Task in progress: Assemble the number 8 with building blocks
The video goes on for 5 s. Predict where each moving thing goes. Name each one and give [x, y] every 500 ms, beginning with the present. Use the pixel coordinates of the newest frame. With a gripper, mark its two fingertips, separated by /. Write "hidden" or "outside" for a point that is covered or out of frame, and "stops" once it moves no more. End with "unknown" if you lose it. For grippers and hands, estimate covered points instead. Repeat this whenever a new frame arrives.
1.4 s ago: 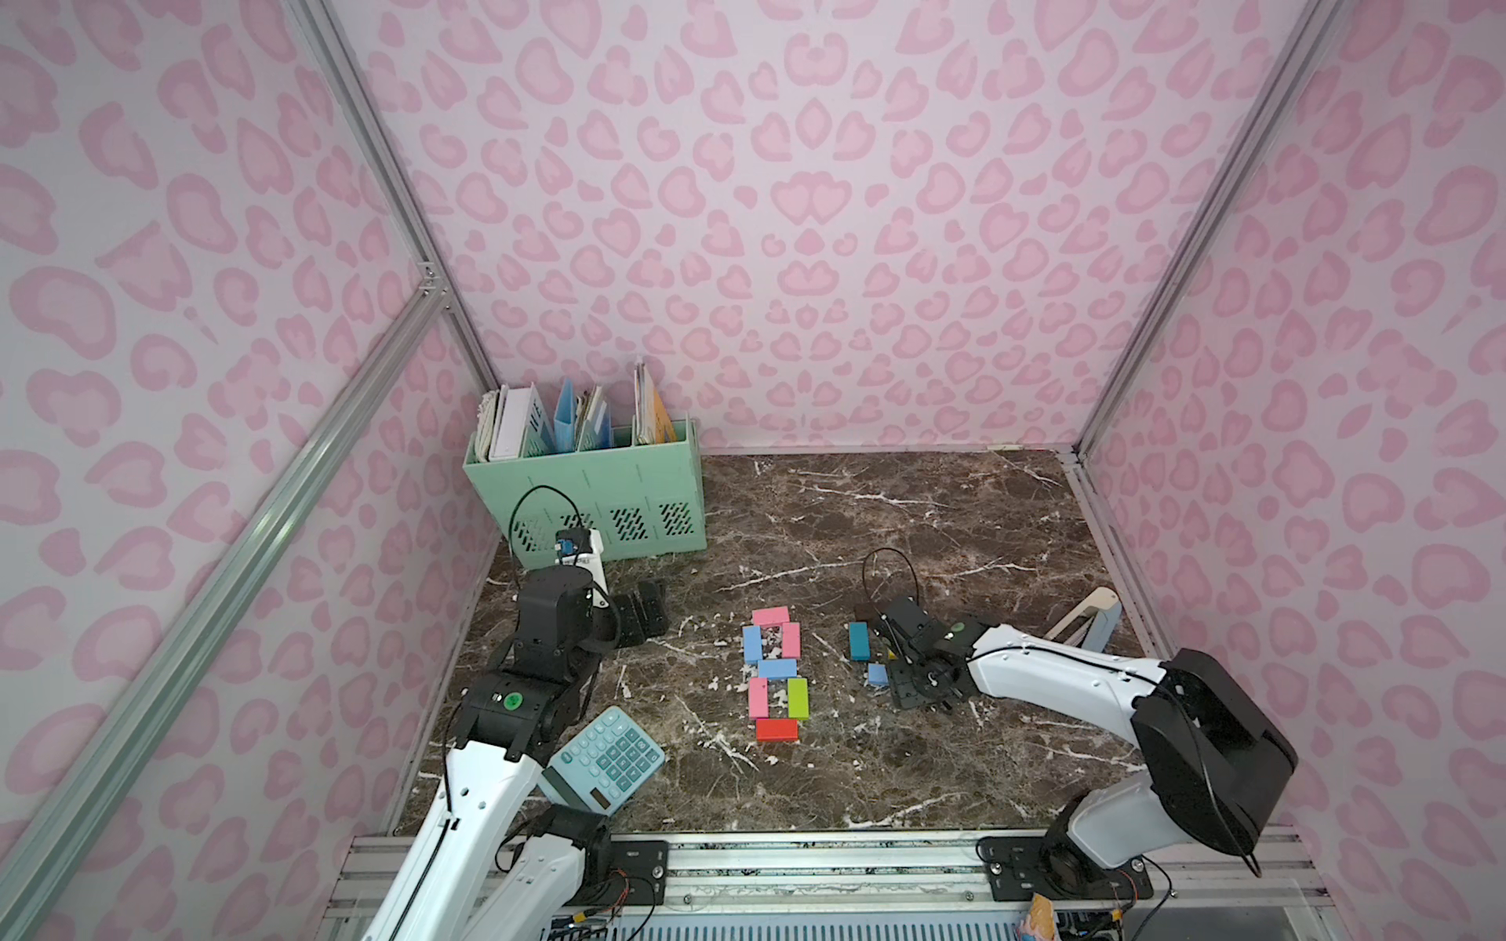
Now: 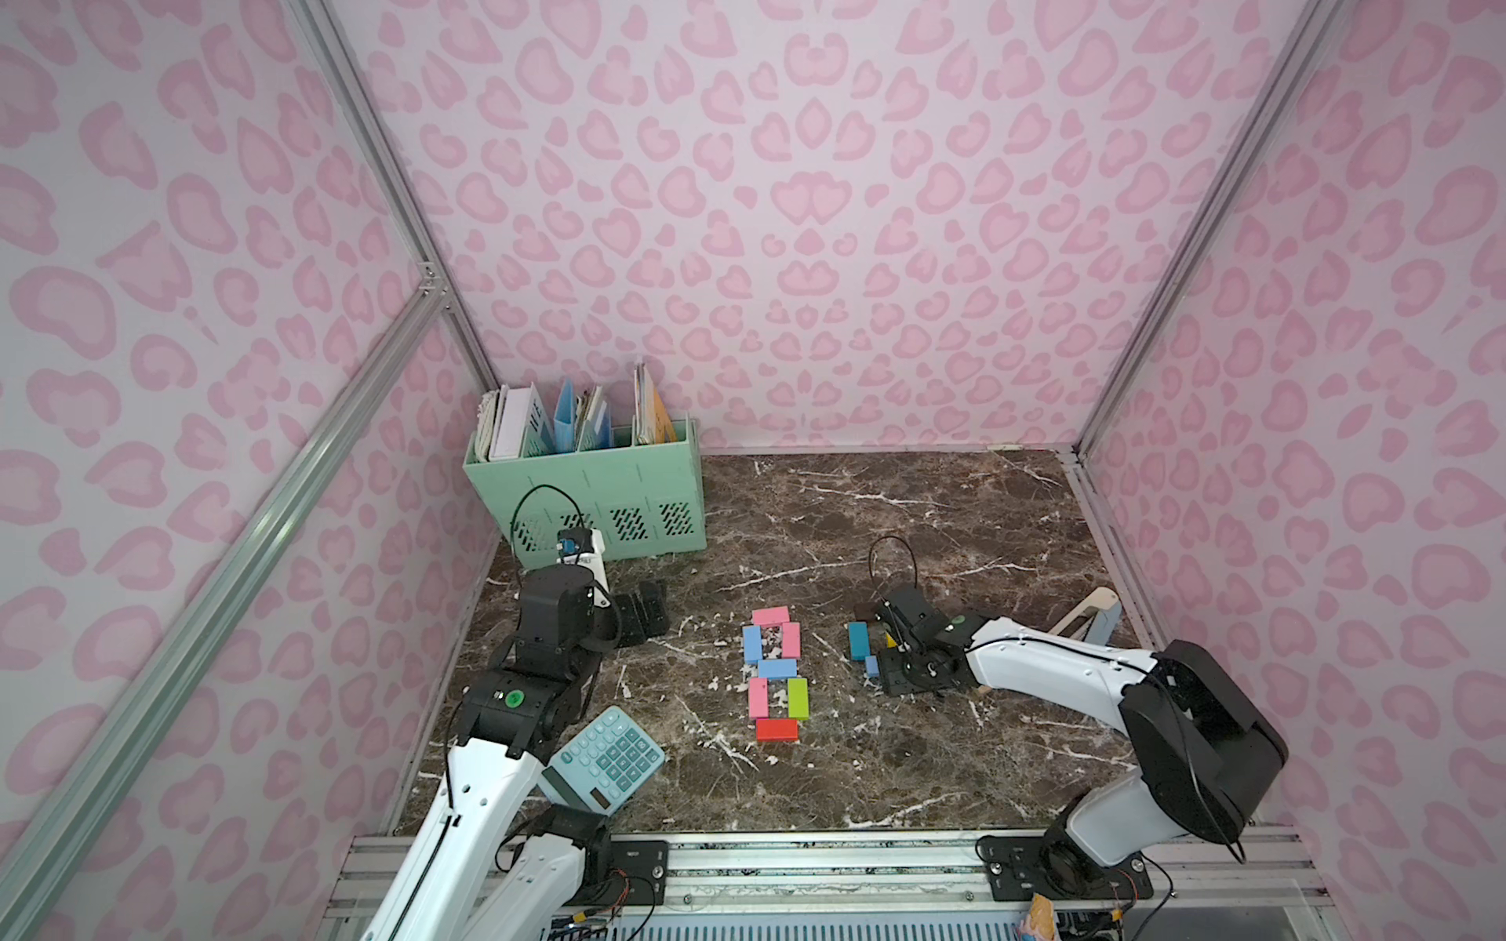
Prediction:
robot's right gripper: [885, 675]/[922, 671] [920, 643]/[961, 648] [945, 667]/[984, 674] [954, 672]/[972, 675] [905, 683]/[919, 683] [867, 720]/[881, 719] [861, 713]/[875, 713] [859, 707]/[875, 707] [849, 679]/[881, 682] [949, 637]/[986, 647] [968, 651]/[1002, 658]

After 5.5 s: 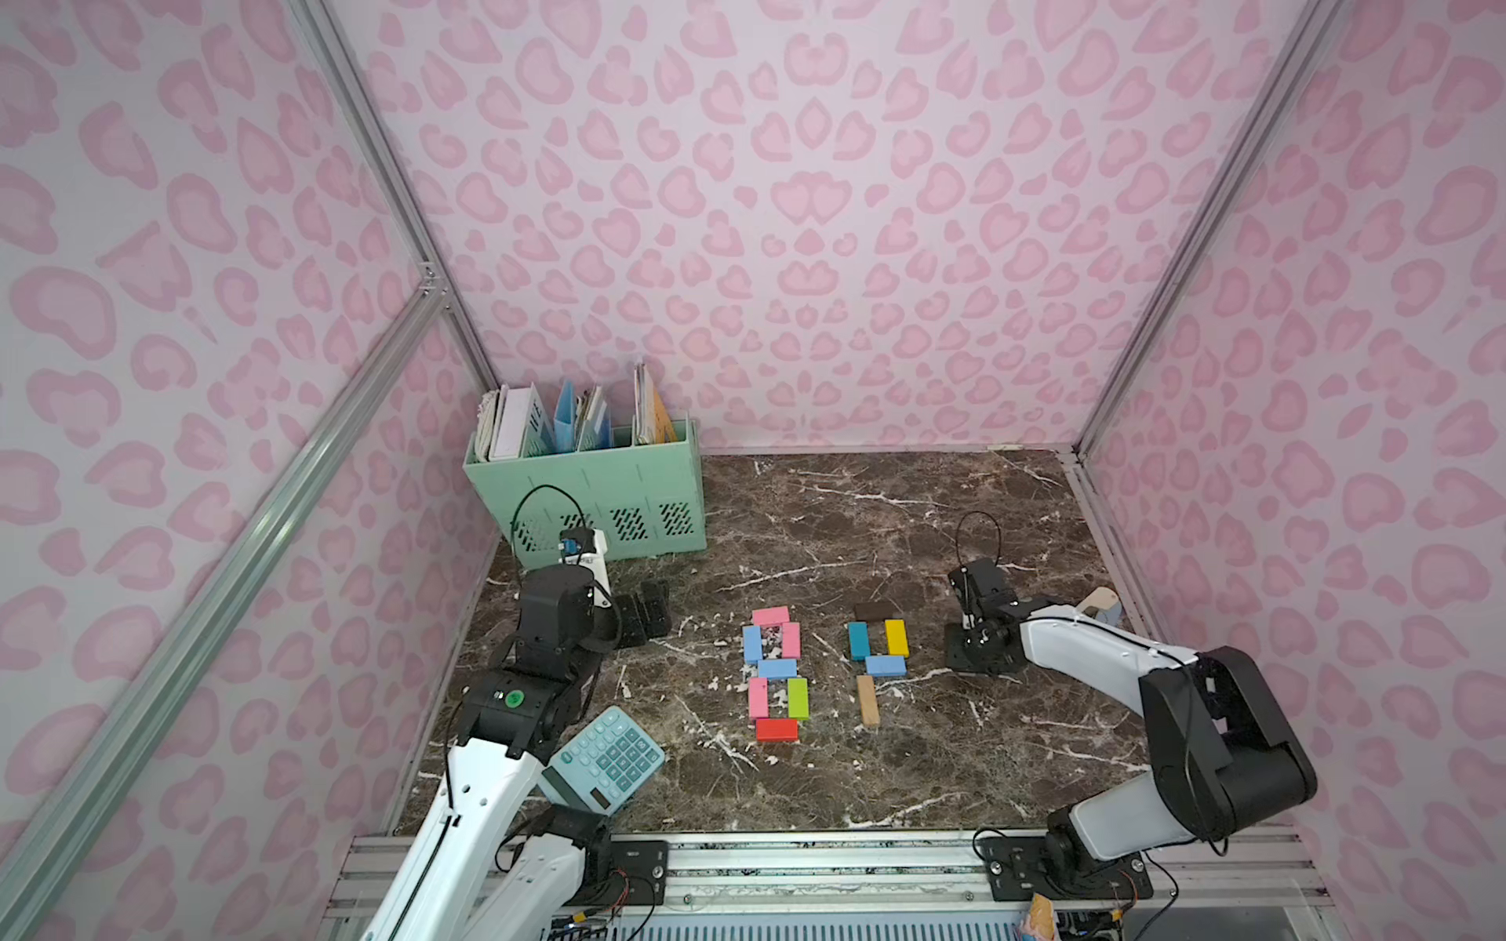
robot's right gripper: [959, 656]/[969, 657] [922, 692]/[936, 692] [909, 723]/[923, 723] [905, 708]/[919, 708] [900, 704]/[917, 704] [906, 649]/[953, 657] [975, 599]/[1028, 621] [952, 601]/[999, 616] [929, 612]/[979, 622] [958, 619]/[1011, 633] [931, 636]/[979, 649]

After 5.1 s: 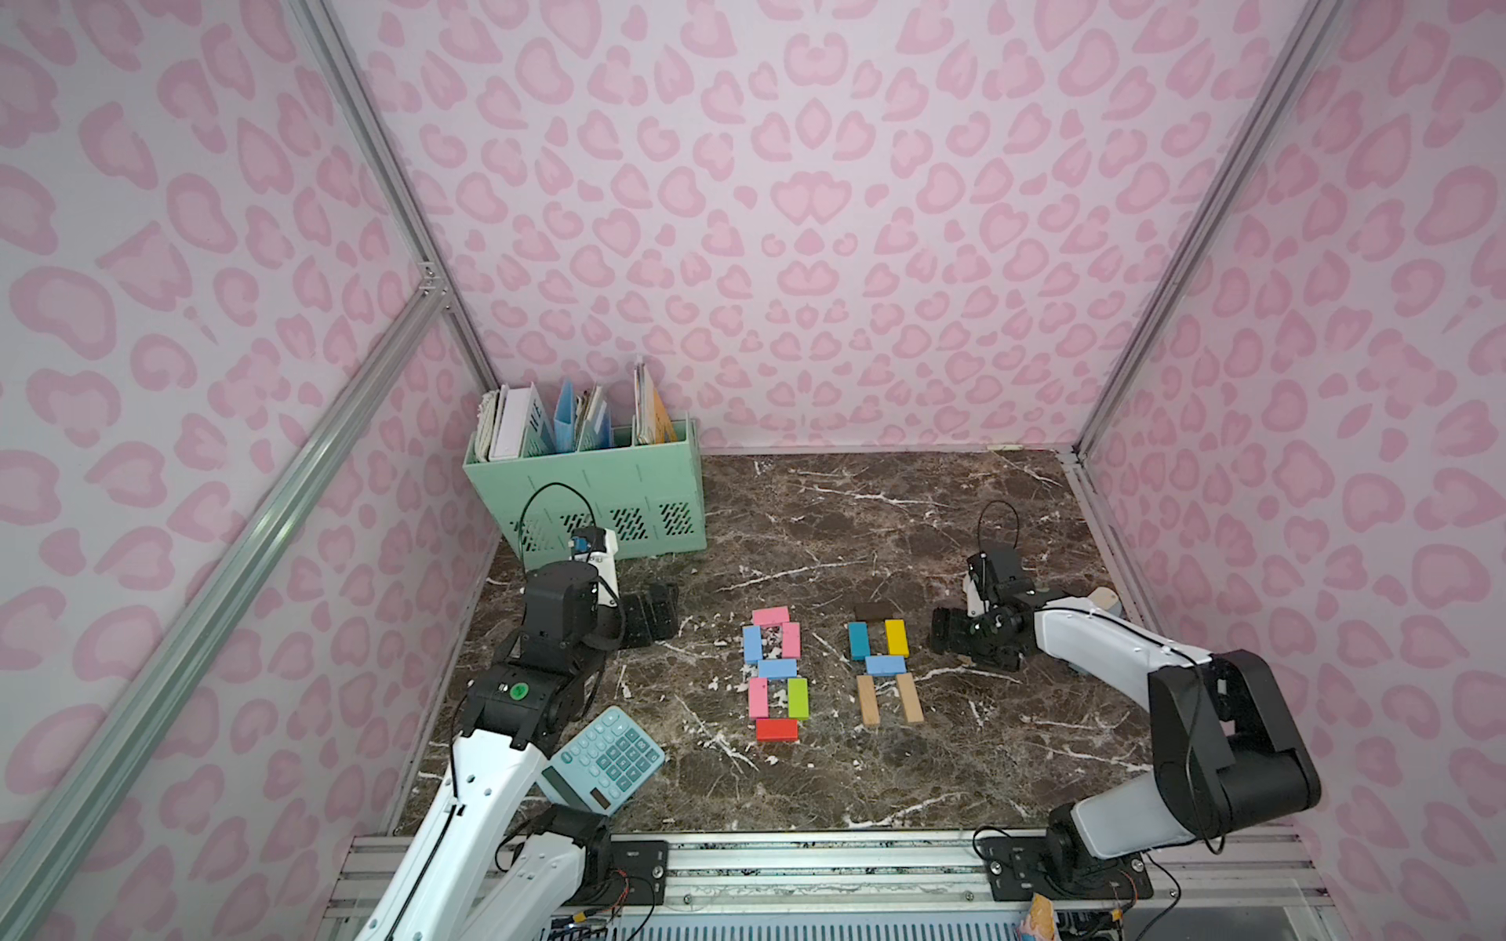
robot's right gripper: [929, 640]/[977, 654] [911, 634]/[956, 648] [945, 637]/[1001, 648] [942, 634]/[996, 645] [946, 636]/[994, 650] [948, 633]/[989, 646] [941, 627]/[983, 640] [891, 687]/[935, 686] [884, 759]/[929, 753] [874, 751]/[919, 744] [872, 743]/[917, 738]

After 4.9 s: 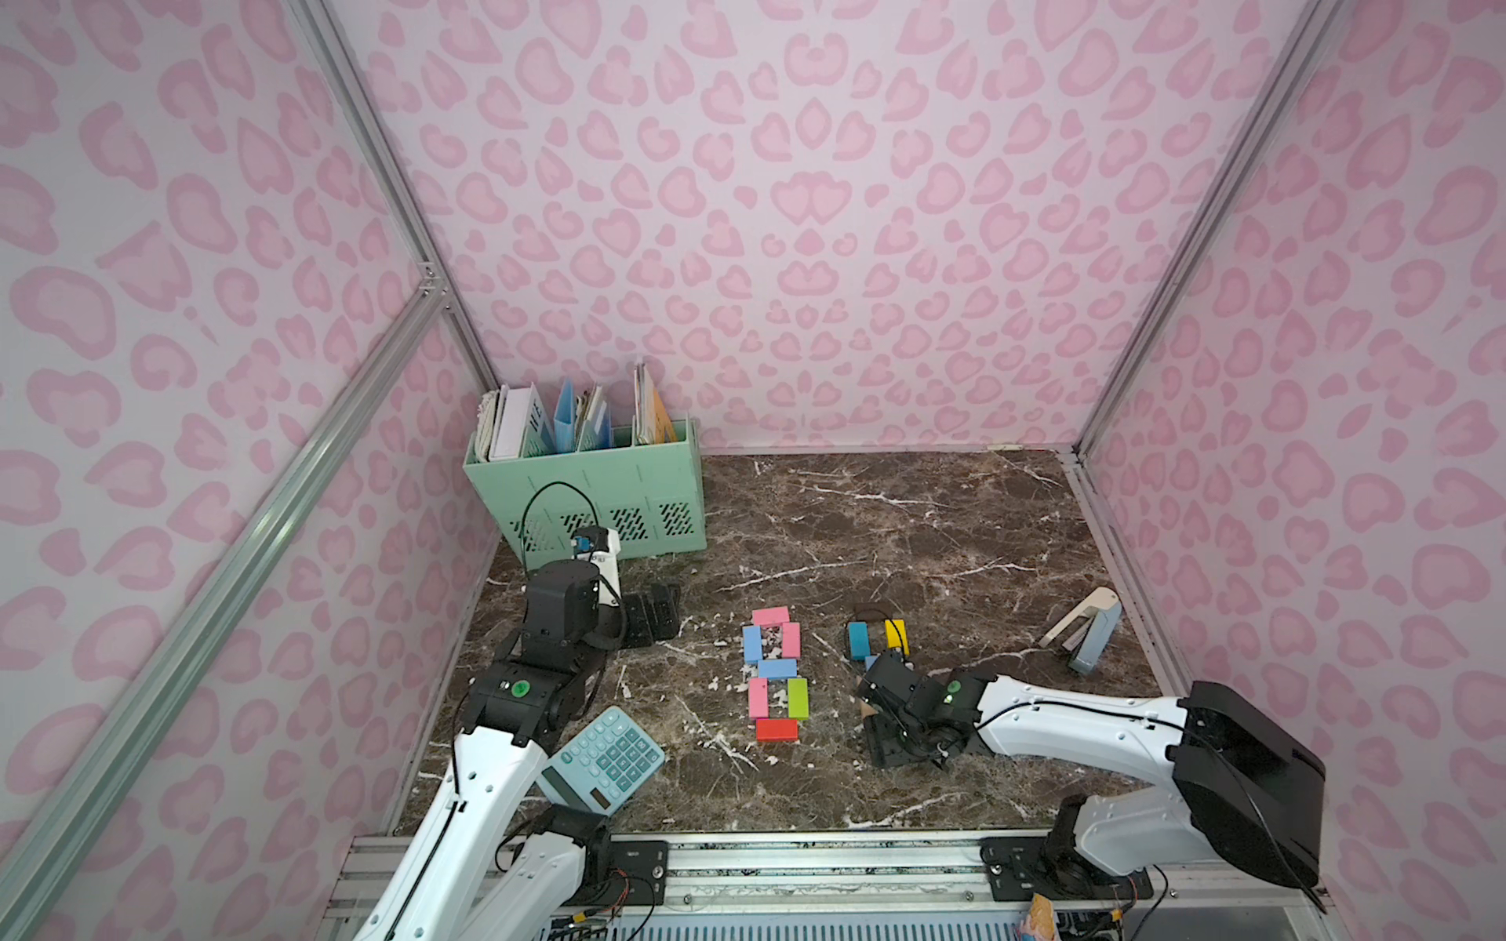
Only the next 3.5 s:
robot's left gripper: [617, 595]/[679, 588] [617, 595]/[679, 588] [618, 595]/[680, 589] [617, 595]/[679, 588] [600, 596]/[664, 586] [565, 590]/[629, 580] [563, 600]/[622, 589] [576, 585]/[634, 578]
robot's right gripper: [872, 744]/[918, 738] [871, 742]/[916, 737] [868, 742]/[917, 737] [854, 728]/[913, 725] [901, 627]/[960, 637] [1003, 602]/[1062, 622] [1006, 588]/[1066, 598] [1012, 568]/[1072, 574]

